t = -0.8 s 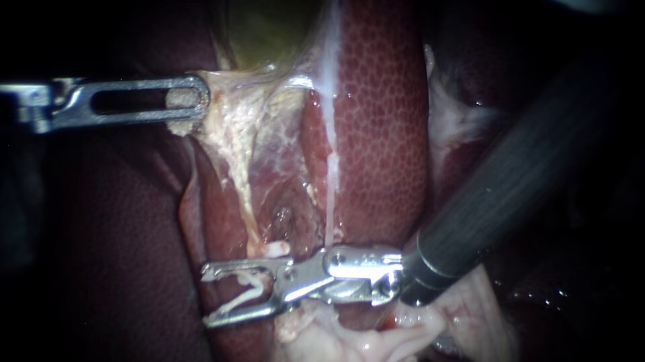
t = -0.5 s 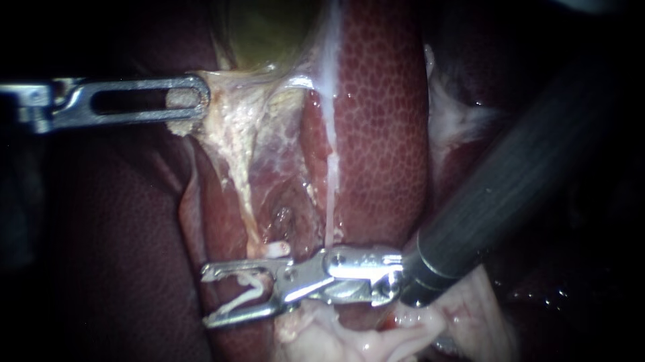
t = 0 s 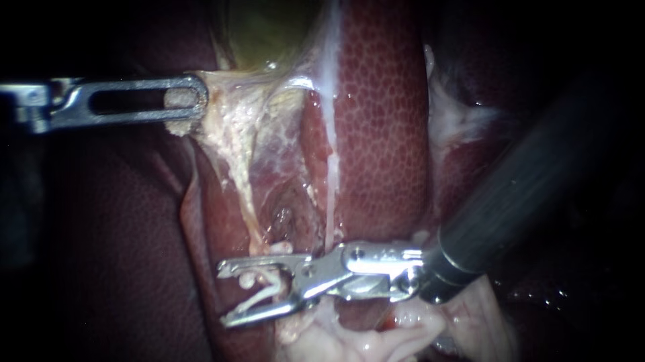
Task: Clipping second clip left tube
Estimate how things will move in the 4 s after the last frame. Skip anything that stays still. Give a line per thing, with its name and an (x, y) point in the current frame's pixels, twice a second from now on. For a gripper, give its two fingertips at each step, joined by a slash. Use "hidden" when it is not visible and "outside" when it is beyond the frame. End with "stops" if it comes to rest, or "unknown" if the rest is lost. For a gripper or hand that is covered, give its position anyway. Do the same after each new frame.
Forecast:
white surgical clip: (258, 289) (289, 269) (296, 255) (292, 253) (272, 264) (257, 267) (247, 273) stops
white surgical clip: (265, 263) (262, 265) (261, 265) (258, 266) (253, 266) (249, 268) (244, 270) (246, 274) (249, 273)
right gripper: (219, 268)/(222, 323) (249, 248)/(253, 307) (256, 233)/(263, 290) (253, 229)/(259, 286) (234, 239)/(237, 296) (218, 246)/(221, 301) (208, 254)/(210, 308) (204, 269)/(204, 282) (207, 267)/(208, 281)

